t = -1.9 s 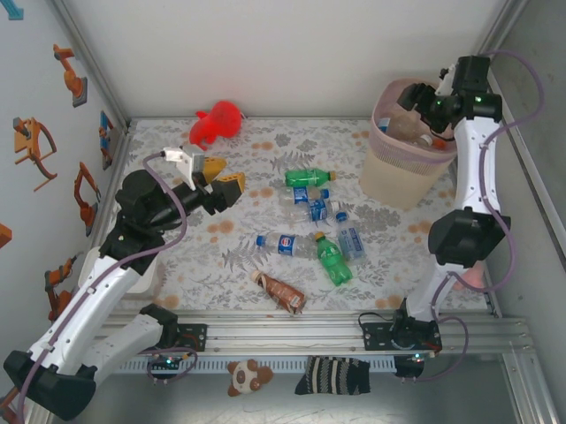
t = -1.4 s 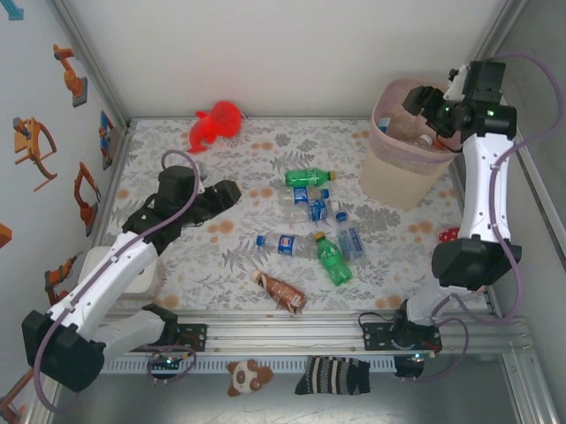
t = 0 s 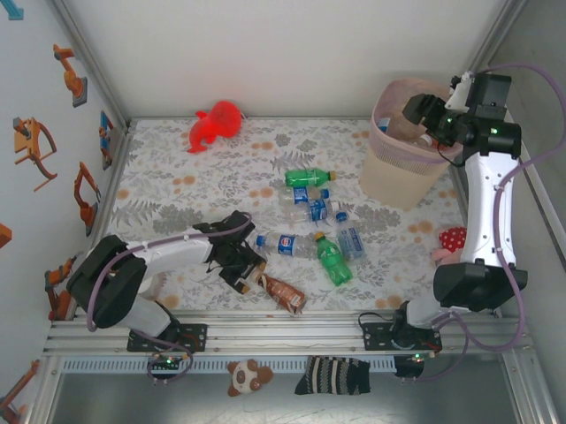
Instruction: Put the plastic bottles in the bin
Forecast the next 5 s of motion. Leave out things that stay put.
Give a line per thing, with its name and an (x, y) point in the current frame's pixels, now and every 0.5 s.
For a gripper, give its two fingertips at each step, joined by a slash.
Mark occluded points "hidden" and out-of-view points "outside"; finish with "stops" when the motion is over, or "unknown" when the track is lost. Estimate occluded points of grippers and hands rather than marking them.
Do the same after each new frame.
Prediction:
brown coffee bottle: (281, 292) (281, 294) (276, 266) (265, 233) (269, 216) (278, 204) (279, 206) (279, 208) (279, 208) (291, 172) (334, 145)
robot's left gripper: (249, 286)/(262, 271) (255, 283)/(261, 275) (250, 254)/(256, 247) (242, 205)/(249, 201) (253, 169)/(259, 174) (262, 170)/(265, 180) (260, 174)/(261, 186) (260, 174)/(261, 186) (257, 170)/(259, 188) (232, 156)/(243, 187) (235, 156)/(247, 184)
robot's right gripper: (406, 109)/(425, 123) (407, 109)/(425, 122) (406, 108)/(425, 121) (374, 117)/(389, 122) (315, 155)/(324, 143) (287, 210)/(287, 180) (284, 229)/(279, 202) (284, 232)/(278, 209) (283, 229)/(279, 210) (289, 202)/(291, 185) (334, 126)/(347, 121)

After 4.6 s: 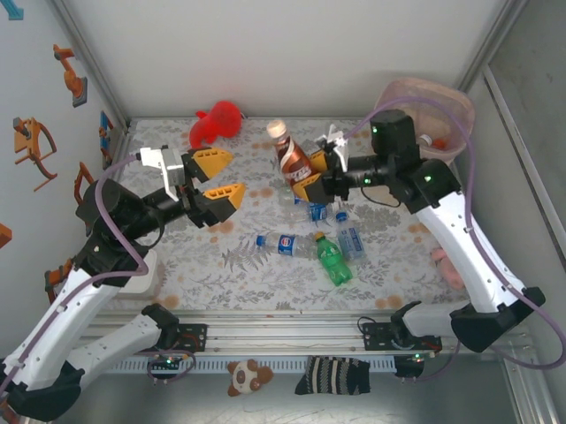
brown coffee bottle: (294, 163) (344, 140) (393, 118) (422, 108) (420, 118) (421, 124) (423, 127) stops
robot's left gripper: (231, 156)/(243, 186) (236, 156)/(249, 183) (244, 154)/(257, 178) (250, 154)/(263, 175) (249, 155)/(263, 173) (248, 159)/(265, 172) (243, 178)/(260, 173) (234, 204)/(246, 188) (242, 235)/(251, 218) (252, 245)/(259, 228) (258, 249)/(263, 233)
robot's right gripper: (296, 187)/(300, 171) (349, 115)/(363, 113) (401, 112)/(416, 119) (406, 128)/(421, 137) (405, 137)/(426, 147) (409, 132)/(432, 143) (417, 120)/(441, 132) stops

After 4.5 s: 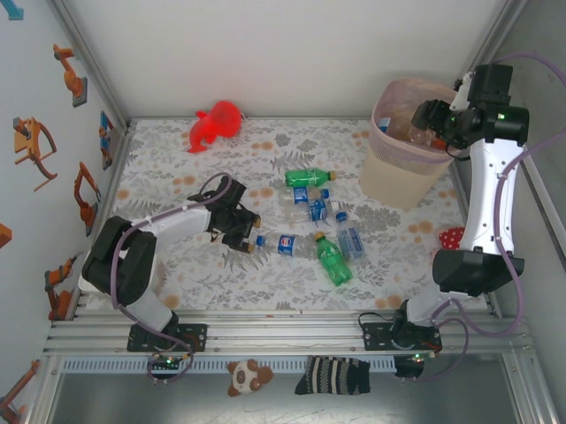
clear Pepsi bottle: (287, 245) (287, 245) (287, 246) (286, 245) (273, 227) (264, 198) (272, 188) (276, 199) stops
robot's left gripper: (252, 245)/(258, 228) (258, 249)/(263, 233) (260, 250)/(264, 237) (259, 249)/(262, 240) (244, 214)/(248, 206) (232, 169)/(239, 165) (254, 153)/(258, 158) (257, 165)/(258, 175) (257, 168)/(259, 178) (257, 168)/(258, 179) (245, 158)/(251, 182)
robot's right gripper: (418, 120)/(441, 132) (418, 120)/(440, 132) (419, 120)/(441, 132) (420, 120)/(442, 131) (412, 115)/(433, 126) (367, 118)/(382, 117) (307, 165)/(311, 145) (282, 205)/(281, 175) (275, 218)/(273, 195) (275, 216)/(273, 198) (275, 214)/(273, 196)

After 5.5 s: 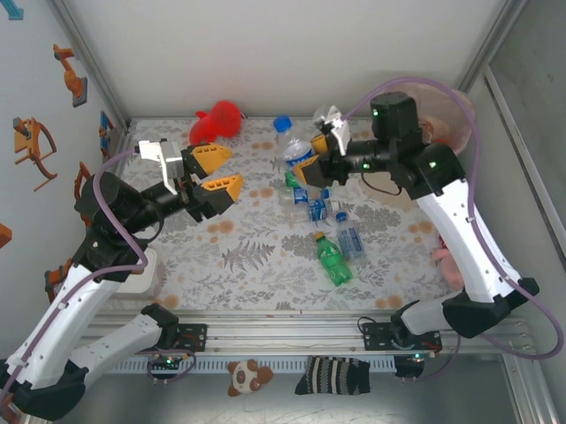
brown coffee bottle: (424, 129) hidden (424, 130) (417, 131) (409, 131) (410, 133) (410, 133) hidden (410, 133) stops
clear Pepsi bottle: (298, 157) (381, 106) (433, 113) (442, 126) (438, 136) (440, 145) (440, 145) hidden (440, 145) stops
robot's left gripper: (230, 152)/(241, 178) (236, 155)/(247, 179) (246, 155)/(258, 176) (254, 155)/(265, 173) (257, 155)/(268, 171) (256, 153)/(267, 169) (251, 160)/(265, 169) (243, 165)/(258, 169) (239, 168)/(254, 170) (235, 169)/(250, 171) (234, 170)/(249, 171)
robot's right gripper: (295, 170)/(301, 155) (378, 106)/(393, 106) (429, 109)/(445, 115) (433, 131)/(449, 136) (425, 136)/(449, 144) (433, 123)/(460, 133) (417, 114)/(444, 121) (364, 160)/(388, 160) (338, 203)/(358, 199) (335, 215)/(351, 212) (334, 217)/(347, 214)

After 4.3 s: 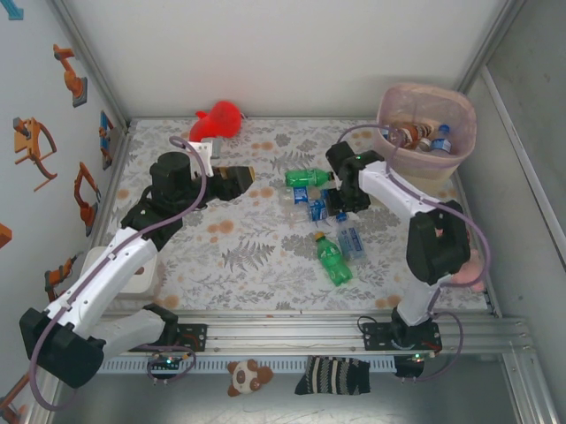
water bottle with pale blue label: (350, 238) (351, 239) (351, 239) (352, 237) (359, 210) (379, 159) (406, 124) (405, 122) (398, 128) (394, 132) (392, 133)
robot's right gripper: (335, 212)/(352, 209) (333, 216)/(348, 213) (335, 218)/(347, 215) (339, 215)/(349, 212) (345, 181)/(355, 180) (372, 120)/(383, 121) (415, 79)/(426, 83) (419, 81)/(428, 85) (399, 102)/(407, 105) (385, 108)/(395, 112) (391, 106)/(407, 113)

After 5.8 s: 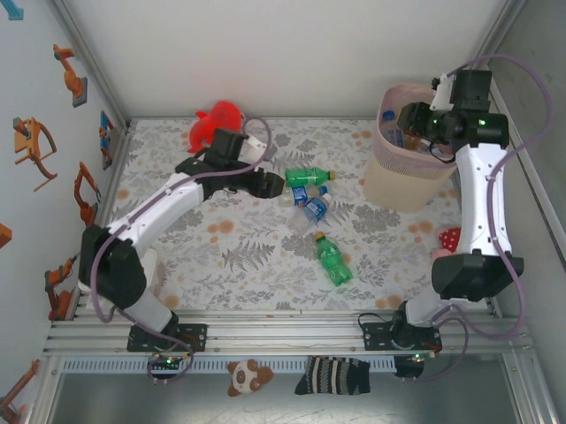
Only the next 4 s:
clear Pepsi bottle: (302, 194) (302, 194) (302, 195) (301, 196) (299, 194) (297, 178) (304, 147) (309, 144) (313, 148)
robot's left gripper: (272, 181)/(284, 187) (275, 194)/(281, 213) (283, 189)/(289, 208) (286, 193)/(290, 207) (283, 196)/(287, 209) (278, 181)/(285, 195) (291, 157)/(298, 171) (310, 156)/(307, 174) (311, 158)/(307, 177)
robot's right gripper: (401, 119)/(415, 125) (408, 120)/(423, 125) (409, 125)/(424, 130) (407, 130)/(422, 135) (411, 128)/(426, 133) (403, 125)/(416, 131) (383, 114)/(395, 114) (339, 112)/(347, 96) (326, 124)/(331, 106)

